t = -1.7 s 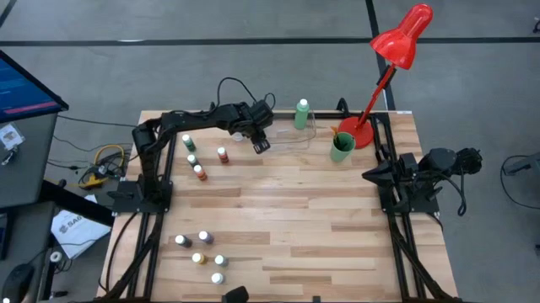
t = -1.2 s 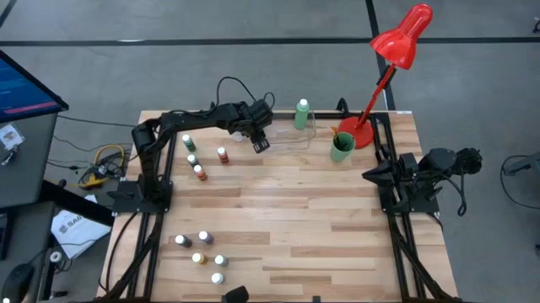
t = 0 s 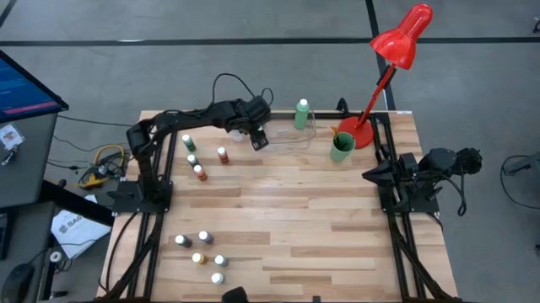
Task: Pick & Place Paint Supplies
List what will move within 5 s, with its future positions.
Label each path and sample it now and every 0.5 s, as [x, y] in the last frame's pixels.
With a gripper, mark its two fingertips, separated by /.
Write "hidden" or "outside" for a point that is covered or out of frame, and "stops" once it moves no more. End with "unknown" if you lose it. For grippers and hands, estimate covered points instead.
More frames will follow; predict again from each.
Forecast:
red paint bottle: [223, 155] [223, 155] [223, 155] [223, 155] [223, 155] [223, 155] [224, 156] [238, 149] [258, 126] [274, 123] [270, 129]
robot's left gripper: [257, 124]/[262, 133] [233, 116]/[241, 124] [212, 137]/[221, 142] [214, 145]/[223, 151] [217, 146]/[226, 152] [217, 148]/[225, 153] [220, 150]/[223, 152] [234, 144]/[237, 146] [250, 119]/[253, 121] [270, 115]/[272, 118] [266, 122]/[268, 126]

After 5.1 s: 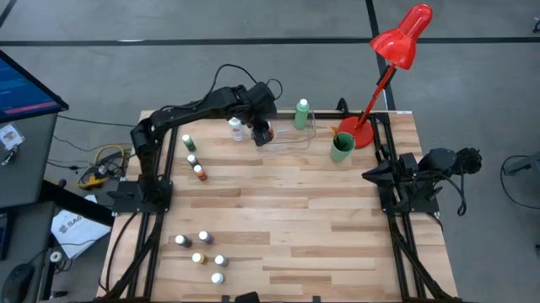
robot's left gripper: [266, 124]/[268, 128] [263, 128]/[265, 132] [259, 133]/[260, 137] [260, 135]/[261, 139] [260, 136]/[262, 140] [260, 135]/[262, 140] [258, 133]/[261, 140] [254, 119]/[258, 126] [209, 97]/[218, 106] [183, 126]/[194, 132] [180, 132]/[192, 137]

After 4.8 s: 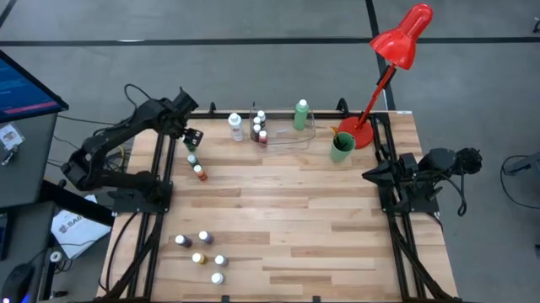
small green paint bottle: [189, 142] [189, 142] [189, 143] [190, 143] [193, 139] [211, 120] [235, 108] [262, 113] [271, 124] [270, 127] hidden
robot's left gripper: [177, 133]/[189, 138] [180, 136]/[191, 141] [183, 135]/[194, 140] [186, 139]/[194, 143] [191, 140]/[195, 141] [205, 118]/[209, 120] [231, 99]/[236, 101] [265, 103]/[268, 106] [273, 122]/[276, 126] [270, 122]/[272, 126] [266, 127]/[268, 132]

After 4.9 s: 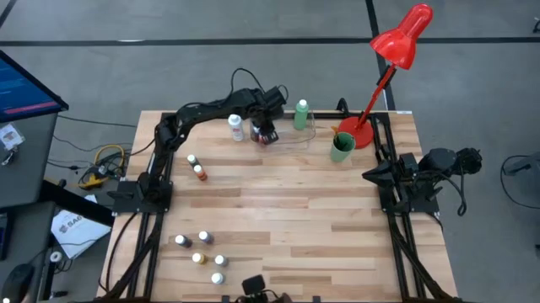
robot's left gripper: [267, 125]/[269, 129] [265, 127]/[266, 132] [265, 126]/[267, 131] [265, 125]/[268, 131] [265, 124]/[268, 130] [262, 113]/[267, 122] [209, 115]/[218, 124] [192, 149]/[200, 157] [192, 165]/[200, 172] [193, 164]/[201, 171] [196, 164]/[203, 173]

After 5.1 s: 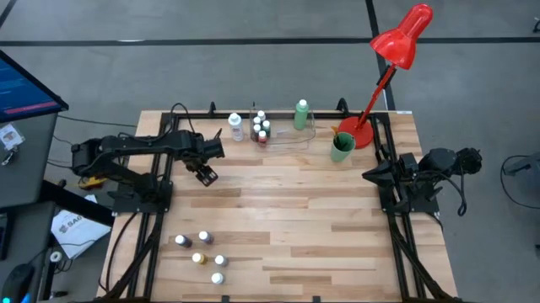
orange paint bottle: [200, 173] hidden [205, 173] [226, 158] [249, 141] [265, 132] [271, 131] [274, 132] [274, 136] [271, 139] [270, 139]
robot's left gripper: [196, 165]/[203, 173] [195, 171]/[200, 176] [200, 171]/[203, 174] [221, 154]/[225, 156] [246, 136]/[249, 139] [261, 123]/[264, 127] [267, 126]/[270, 130] [269, 128]/[271, 133] [269, 134]/[270, 139] [265, 136]/[266, 141] [265, 136]/[265, 141]

